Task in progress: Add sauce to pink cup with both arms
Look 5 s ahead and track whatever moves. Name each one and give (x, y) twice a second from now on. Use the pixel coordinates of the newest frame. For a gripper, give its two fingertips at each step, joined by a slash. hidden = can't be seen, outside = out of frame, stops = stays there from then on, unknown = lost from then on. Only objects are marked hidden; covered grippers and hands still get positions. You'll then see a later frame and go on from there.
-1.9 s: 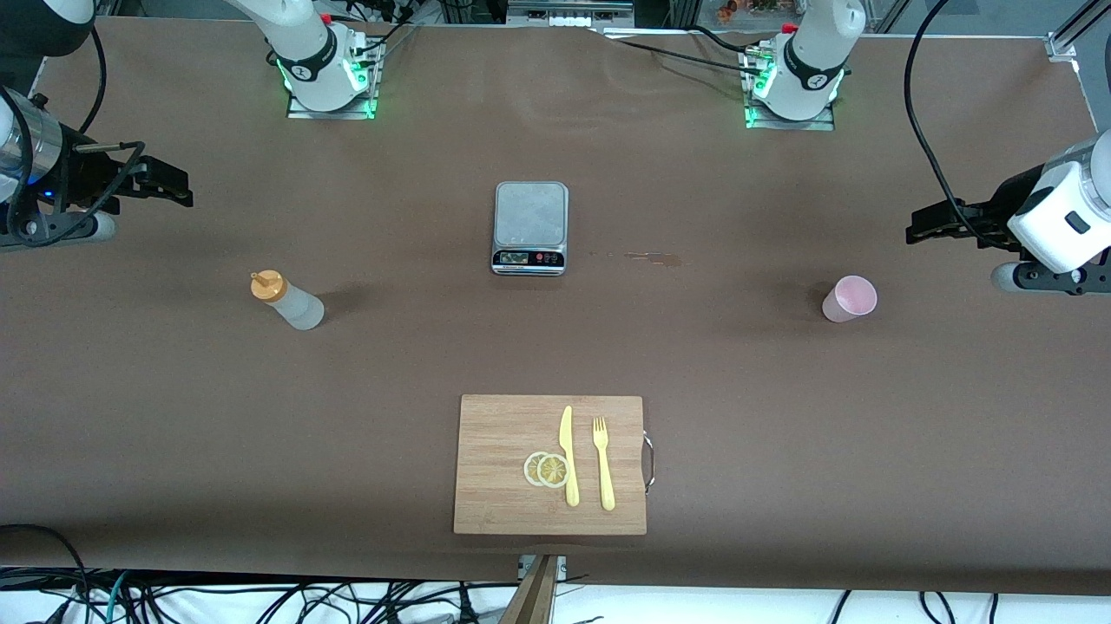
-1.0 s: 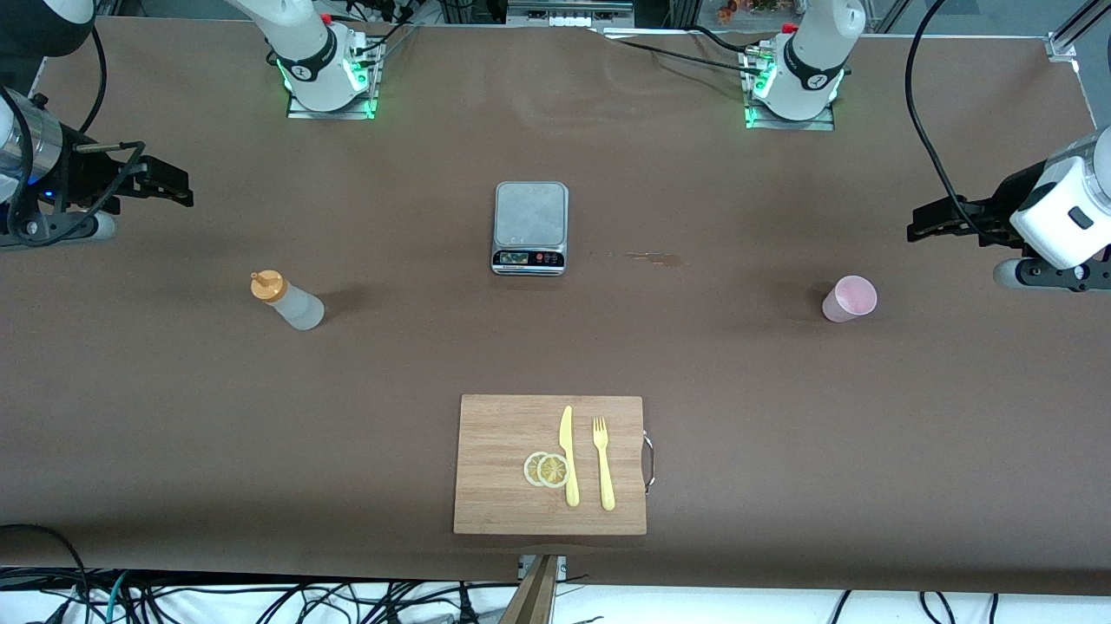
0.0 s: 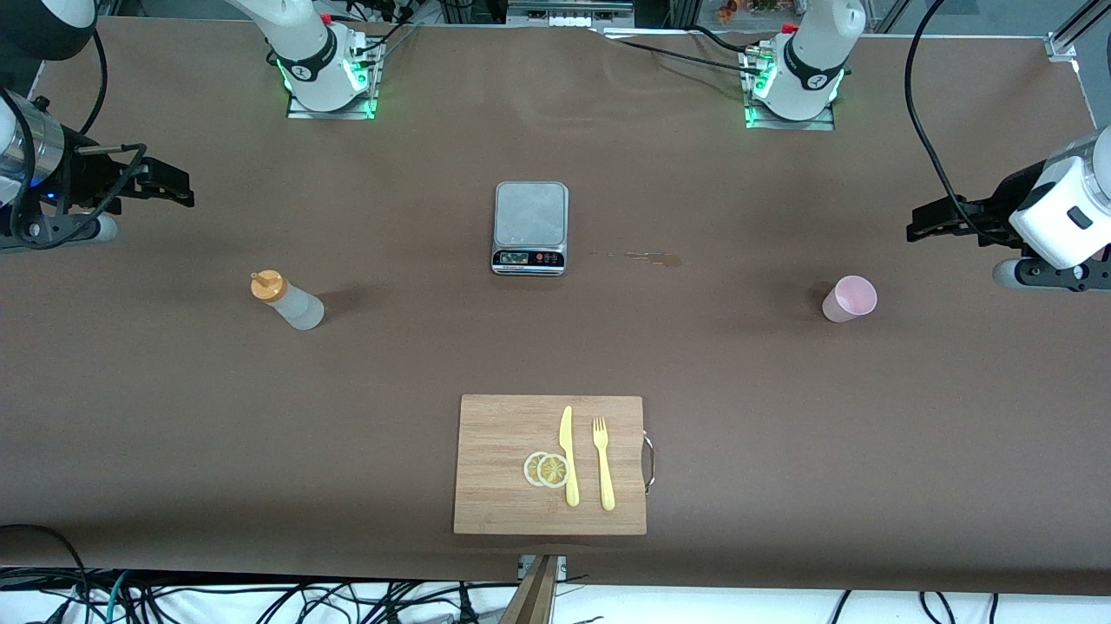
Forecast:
pink cup: (849, 298) (849, 298) (849, 298) (849, 298) (849, 298) (849, 298) (849, 298) (849, 298) (849, 298) (848, 297) (818, 306)
robot's left gripper: (911, 233)/(977, 237) (911, 233)/(977, 237) (911, 233)/(976, 237) (899, 264)/(962, 269) (896, 297)/(951, 305) (879, 298)/(929, 306) (870, 300)/(917, 306) (861, 298)/(907, 303) (855, 293)/(897, 298) (863, 296)/(871, 296) (848, 307)/(850, 307)

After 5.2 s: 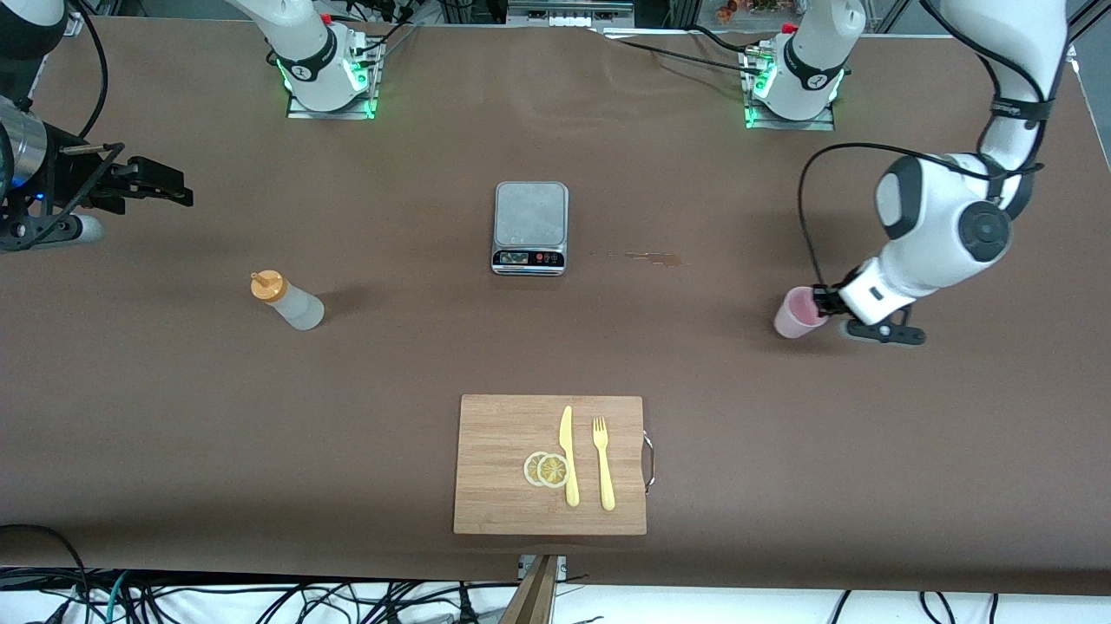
pink cup: (800, 312) (666, 277) (568, 226) (539, 208) (534, 205) stops
robot's left gripper: (819, 312)/(820, 312) (685, 274)/(687, 274) (588, 220)/(590, 221) (556, 201)/(558, 201) (543, 199)/(550, 200) (527, 206)/(569, 210) (647, 235)/(706, 242) (837, 238)/(902, 246) (929, 225)/(999, 231) stops
robot's right gripper: (125, 207)/(188, 200) (124, 207)/(187, 200) (123, 210)/(185, 202) (123, 213)/(186, 200) (128, 211)/(190, 195) (160, 221)/(203, 177) (179, 268)/(188, 214) (218, 303)/(212, 253) (246, 308)/(240, 261) (265, 317)/(261, 273) (296, 322)/(291, 280)

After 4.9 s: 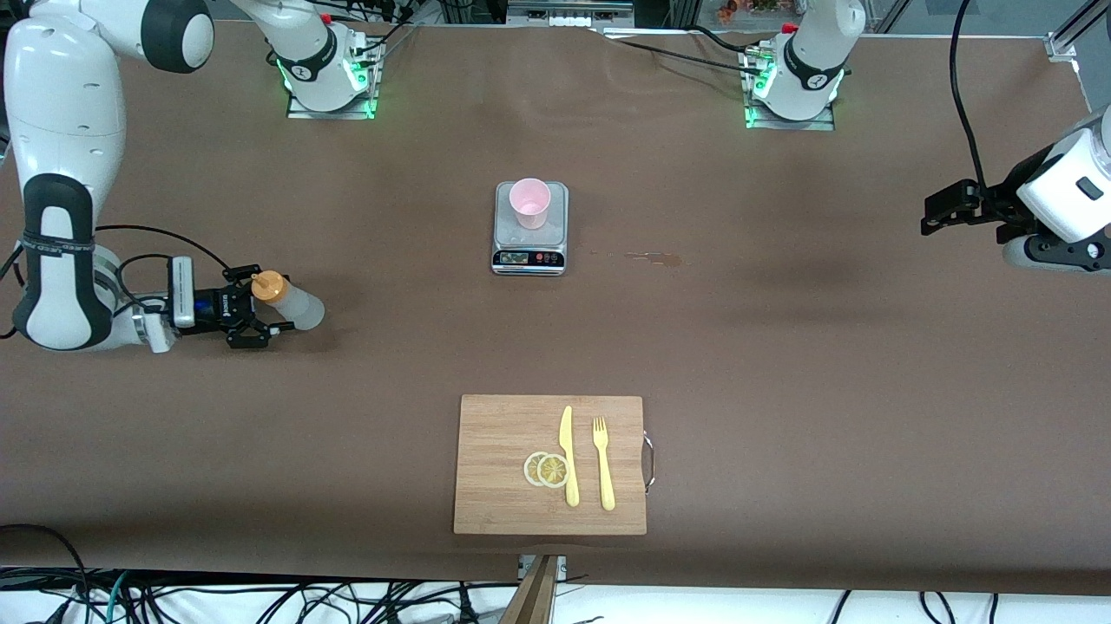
sauce bottle with orange cap: (290, 302) (295, 305) (314, 310) (330, 289) (371, 249) (400, 215) (426, 189) (444, 164) (455, 154) stops
robot's right gripper: (293, 323)/(288, 280) (312, 312)/(307, 284) (338, 311)/(334, 291) (348, 300)/(345, 283) (396, 262)/(395, 245) (404, 227)/(405, 210) (436, 197)/(440, 181) (442, 174)/(446, 158) (453, 166)/(458, 151) stops

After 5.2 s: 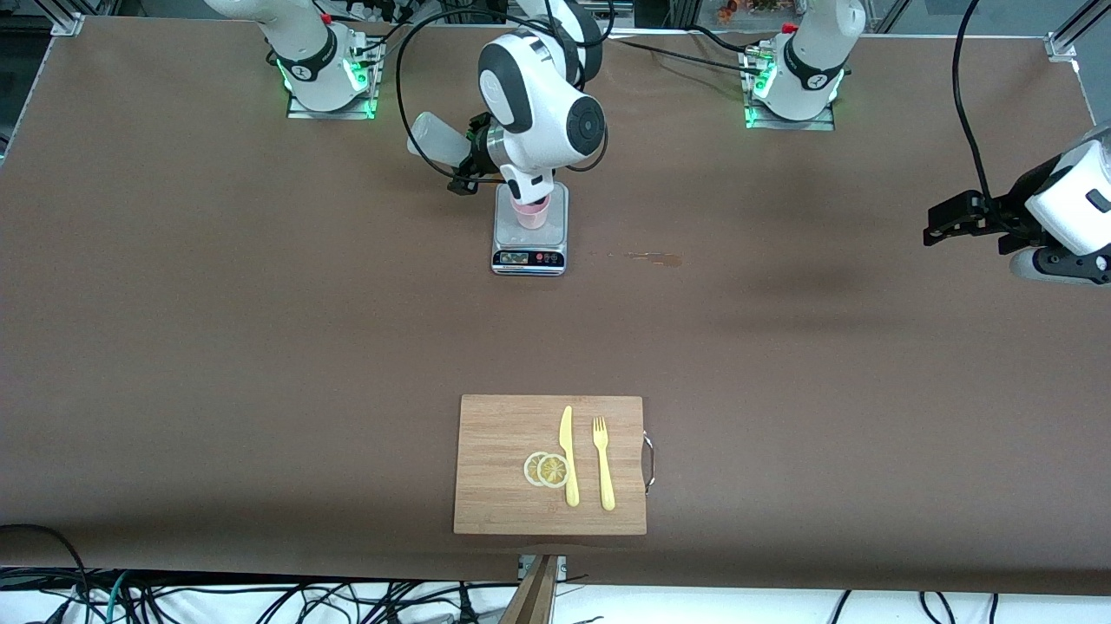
sauce bottle with orange cap: (457, 151) (417, 176) (368, 211) (326, 241) (283, 270) (317, 270) (345, 269) stops
robot's right gripper: (451, 167)/(456, 152) (417, 191)/(421, 174) (378, 221)/(378, 203) (335, 261)/(329, 244) (312, 265)/(305, 251) (340, 263)/(333, 250) (368, 258)/(363, 248) (362, 271)/(349, 244) (283, 296)/(268, 254) (194, 284)/(185, 228) (162, 240)/(188, 184)

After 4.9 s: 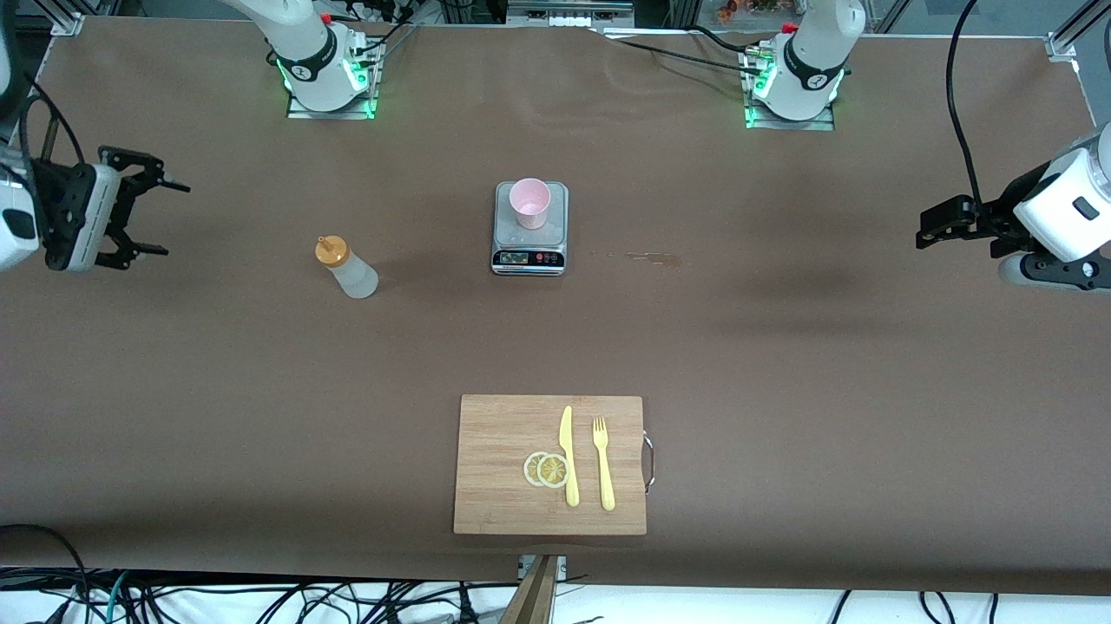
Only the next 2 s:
robot's right gripper: (164, 247)/(186, 190) (155, 208)/(207, 168) (110, 245)/(178, 218) (110, 224)/(179, 210) (99, 216)/(170, 201)

